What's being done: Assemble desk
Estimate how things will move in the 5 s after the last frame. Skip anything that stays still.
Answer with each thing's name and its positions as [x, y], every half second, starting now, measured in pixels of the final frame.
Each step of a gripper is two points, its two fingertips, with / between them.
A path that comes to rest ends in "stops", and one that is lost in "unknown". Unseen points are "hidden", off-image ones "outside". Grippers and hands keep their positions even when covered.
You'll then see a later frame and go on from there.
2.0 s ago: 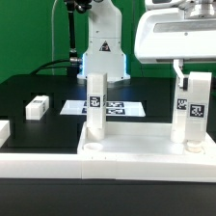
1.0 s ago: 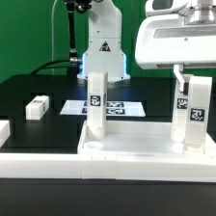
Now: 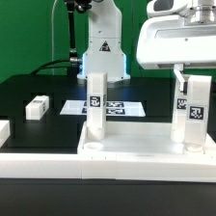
white desk leg: [197, 113] [198, 113] [194, 109] [197, 113] [200, 116] [194, 115] stops
gripper: [192, 93]/[212, 93] [196, 95]/[214, 95] [190, 89]/[210, 90] [191, 96]/[211, 97] [195, 97]/[214, 98] [188, 97]/outside [183, 96]/outside [177, 70]/outside [156, 59]/[203, 62] [157, 61]/[205, 66] [182, 73]/outside

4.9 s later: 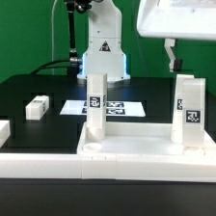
white desk leg: [194, 115] [194, 116] [198, 116] [197, 115] [196, 112] [205, 113] [207, 114] [208, 115] [206, 114] [202, 112] [204, 112]
gripper: [180, 70]/outside [184, 92]/outside [187, 93]/outside [192, 94]/[210, 98] [193, 93]/[201, 94] [213, 96]/[214, 96] [207, 93]/outside [206, 90]/outside [189, 91]/outside [180, 91]/outside [199, 94]/[199, 94]

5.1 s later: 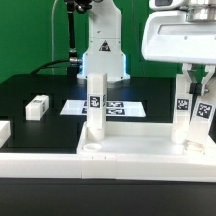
white desk leg: [204, 112] [204, 112] [204, 112] [204, 112] [204, 112] [202, 112] [193, 113] [198, 115] stops
white desk top with legs: [145, 140] [145, 140] [145, 140] [145, 140] [145, 140] [145, 140] [140, 139] [145, 140] stops
gripper: [199, 94]/[199, 94] outside [199, 77]/outside [188, 87]/outside [187, 95]/outside [197, 96]/outside [185, 97]/[202, 99] [186, 99]/[194, 101] [186, 99]/[189, 101] [190, 92]/[210, 96] [181, 91]/outside

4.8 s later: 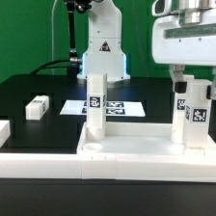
white desk leg: [198, 116] [198, 116] [195, 116] [184, 115] [188, 116] [196, 117] [200, 118] [198, 118] stops
white desk top with legs: [145, 140] [145, 140] [145, 140] [138, 138] [141, 139] [145, 140] stops
gripper: [183, 92]/[213, 97] [180, 93]/outside [163, 92]/[208, 92] [172, 92]/[199, 92] [176, 92]/[195, 93] [187, 92]/[196, 94] [197, 91]/[200, 94] [187, 92]/[213, 95] [184, 95]/outside [179, 97]/outside [190, 98]/[210, 100]

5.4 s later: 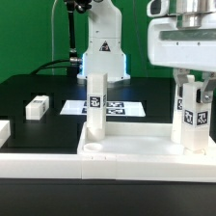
gripper: [189, 98]/[202, 101] [192, 98]/[199, 101] [192, 97]/[197, 102] [185, 98]/[213, 103] [177, 97]/outside [184, 96]/outside [193, 96]/[213, 97] [191, 95]/[201, 98] [187, 95]/[194, 98] [190, 96]/outside [177, 98]/outside

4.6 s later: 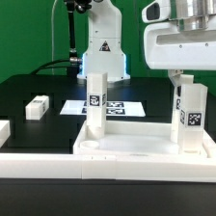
white desk leg: [193, 119] [193, 119] [193, 119] [190, 119] [196, 120] [198, 121] [197, 121] [197, 121] [195, 121] [192, 120] [191, 120]
gripper: [188, 96]/outside [173, 100]/outside [174, 101]/[211, 100] [182, 100]/[202, 101] [189, 98]/[202, 102] [192, 100]/[197, 105] [181, 102]/[213, 110] [176, 103]/outside [173, 96]/outside [185, 96]/[204, 96] [183, 94]/[201, 96]

